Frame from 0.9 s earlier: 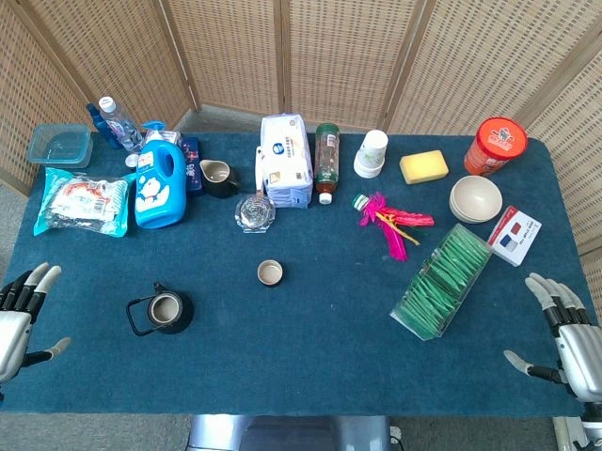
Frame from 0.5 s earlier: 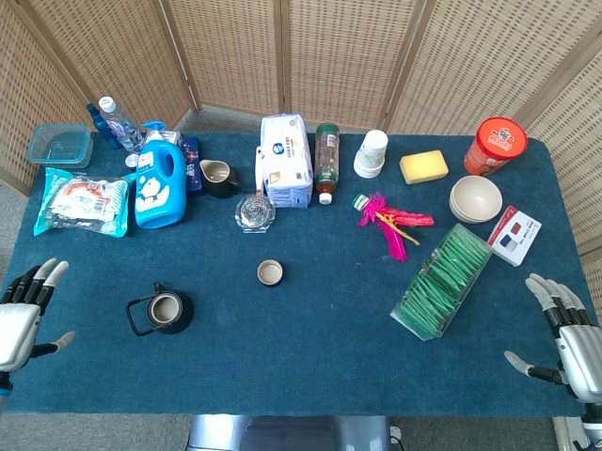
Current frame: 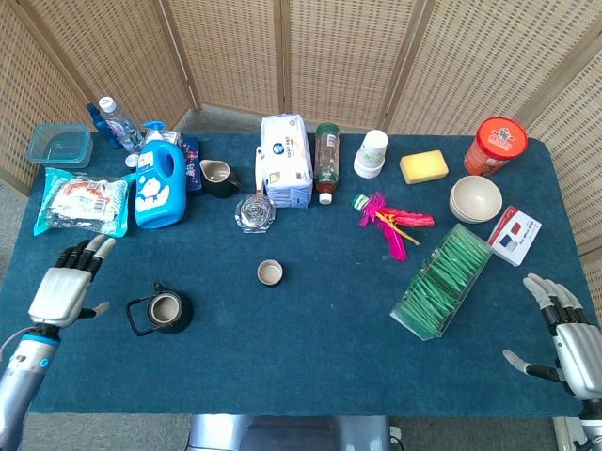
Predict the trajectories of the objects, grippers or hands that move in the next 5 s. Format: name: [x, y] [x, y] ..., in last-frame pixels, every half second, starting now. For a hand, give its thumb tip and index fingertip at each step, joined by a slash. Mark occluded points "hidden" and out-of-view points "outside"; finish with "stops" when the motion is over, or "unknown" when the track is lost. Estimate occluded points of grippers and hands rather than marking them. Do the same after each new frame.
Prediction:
black teapot: [166, 311] [170, 312] [173, 312] [175, 311] [175, 311] [175, 310] [176, 309] [176, 307] [162, 301] [147, 288] [142, 280]
left robot hand: [107, 304]/[114, 241] [139, 294]/[149, 233] [158, 284]/[167, 223] [179, 272]/[187, 212] [187, 268]/[194, 206] [215, 298]/[238, 239] [215, 315]/[249, 263] [205, 324]/[244, 275] [178, 322]/[213, 272] [145, 311]/[175, 256] [120, 296]/[139, 236]

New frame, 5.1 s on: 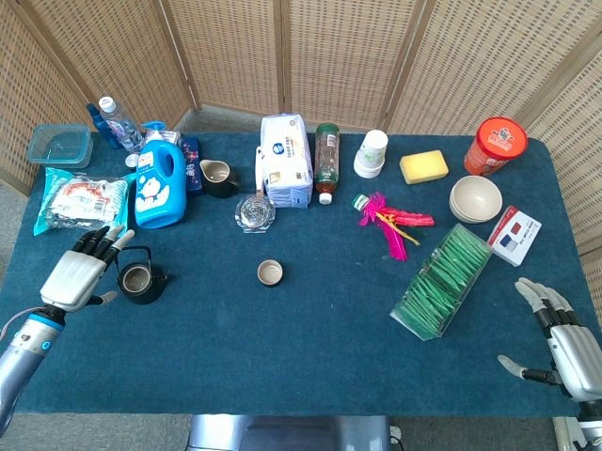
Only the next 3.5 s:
black teapot: [141, 279] [141, 279] [141, 279] [141, 279] [141, 279] [143, 279] [145, 277] [151, 270]
left robot hand: [116, 293]/[133, 232] [103, 288]/[115, 222] [124, 282]/[137, 222] [136, 280]/[148, 235] [137, 278]/[148, 241] [136, 276]/[147, 246] [138, 275]/[150, 251] [145, 270]/[158, 247]
right robot hand: [499, 357]/[515, 284] [494, 359]/[509, 286] [492, 358]/[506, 286] [491, 358]/[505, 285] [492, 357]/[505, 285] [490, 359]/[503, 286] stops

